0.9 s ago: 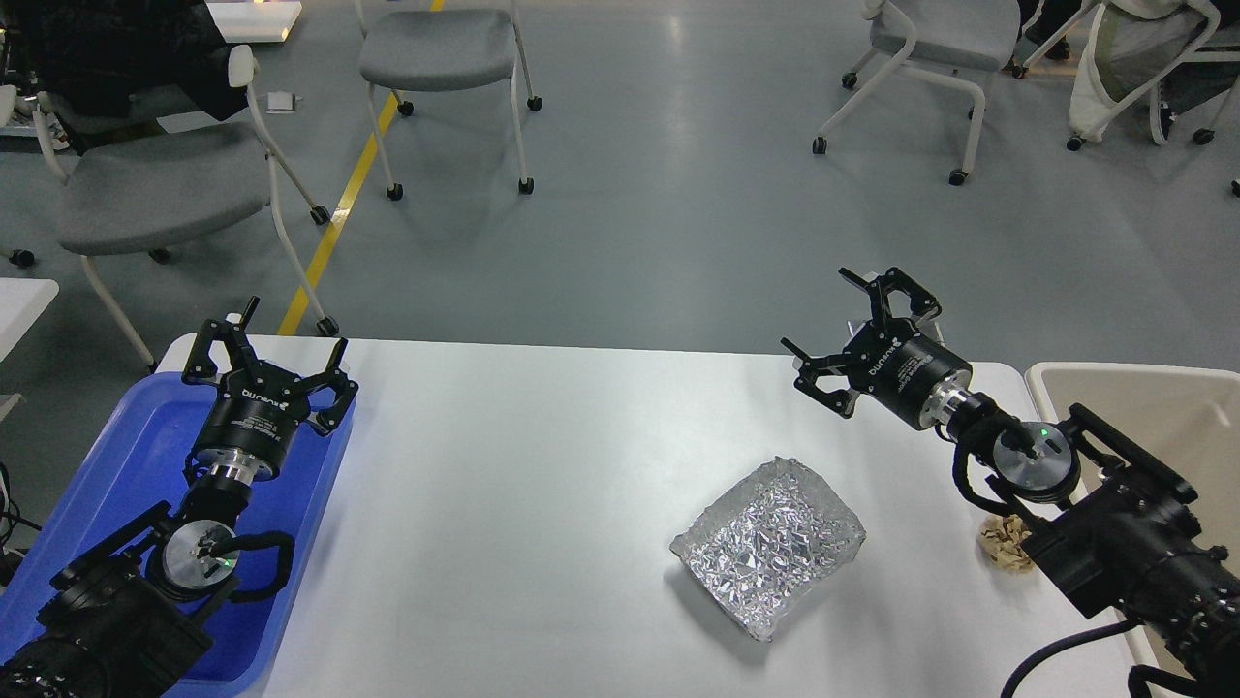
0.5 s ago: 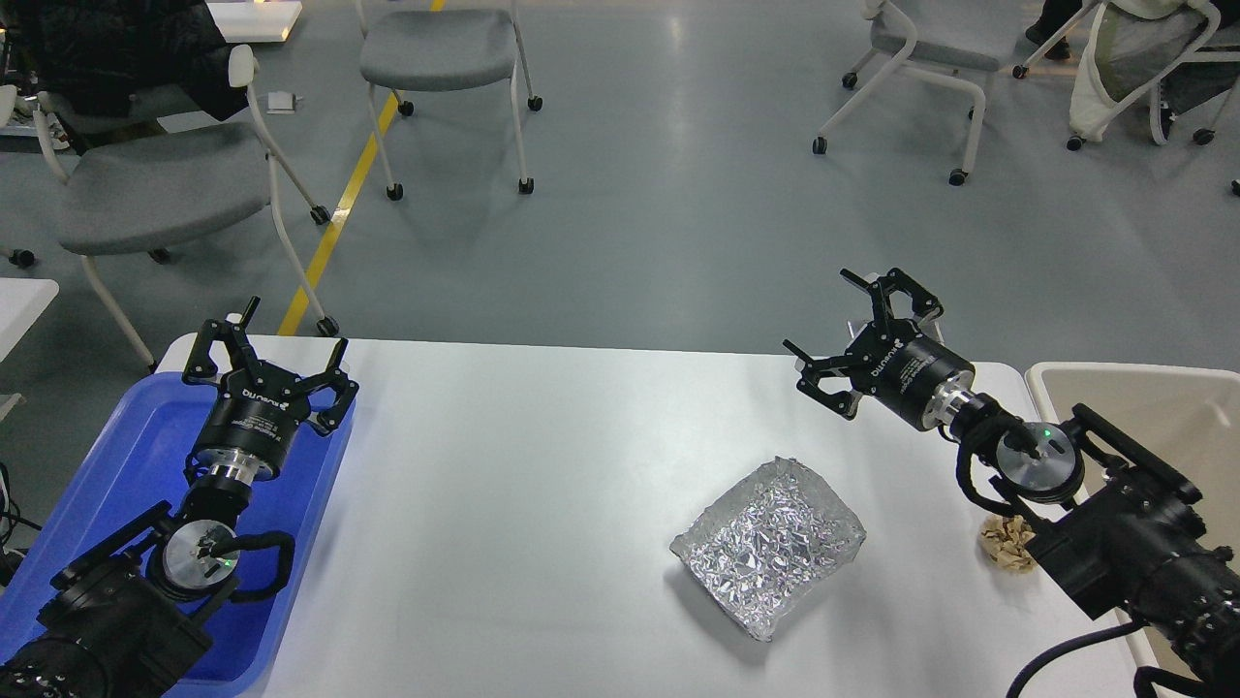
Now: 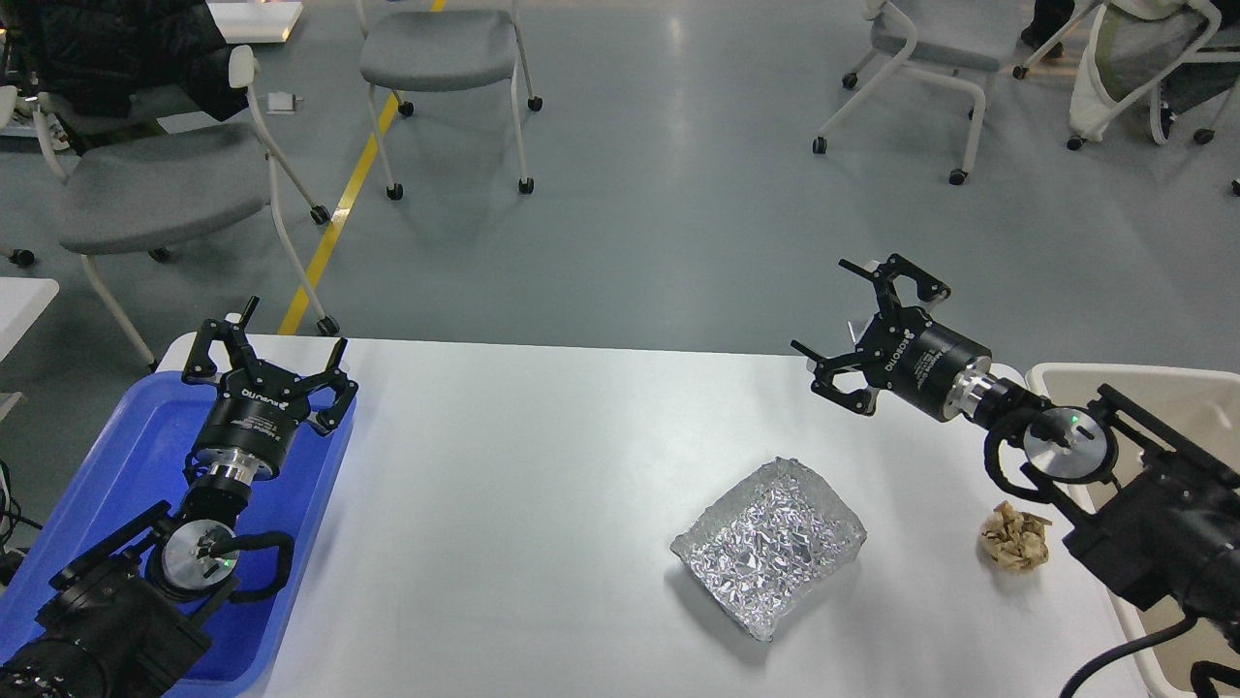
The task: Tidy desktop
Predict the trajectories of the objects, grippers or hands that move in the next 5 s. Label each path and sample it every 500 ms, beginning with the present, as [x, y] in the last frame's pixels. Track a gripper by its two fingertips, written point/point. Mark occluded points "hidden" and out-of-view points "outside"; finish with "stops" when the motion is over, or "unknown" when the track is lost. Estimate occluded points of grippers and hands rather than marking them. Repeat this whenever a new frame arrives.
aluminum foil tray: [767, 547] [767, 547] [767, 547] [767, 547] [767, 547] [767, 547] [764, 547] [791, 550] [925, 453] [1079, 352] [1221, 292]
robot's right gripper: [849, 262]/[802, 332] [880, 229]/[859, 317] [870, 417]/[905, 482] [835, 511]/[885, 562] [804, 526]/[853, 574] [798, 525]/[840, 566] [811, 550]/[811, 550] [834, 549]/[834, 549] [937, 454]/[937, 454] [1100, 342]/[1100, 342] outside

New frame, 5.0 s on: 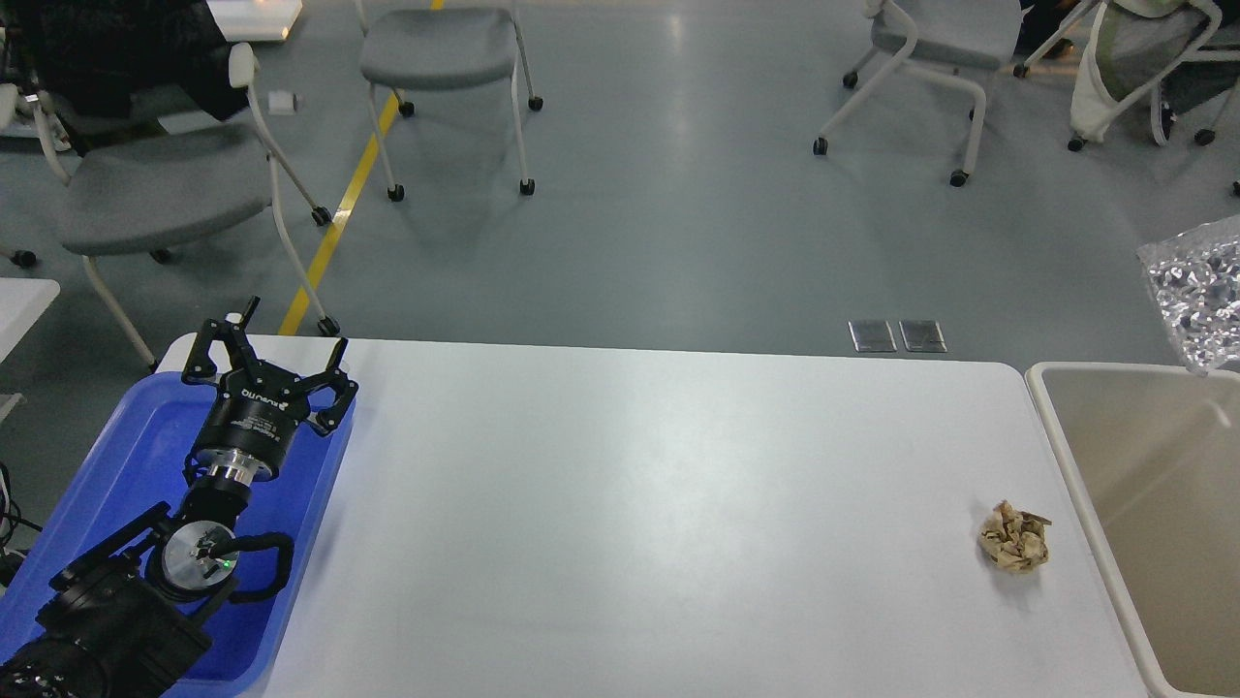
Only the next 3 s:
aluminum foil tray: [1221, 287] [1231, 374] [1227, 458] hidden hidden hidden hidden
robot's right gripper: outside outside outside outside outside [1109, 175]/[1042, 248] [907, 185]/[844, 252]

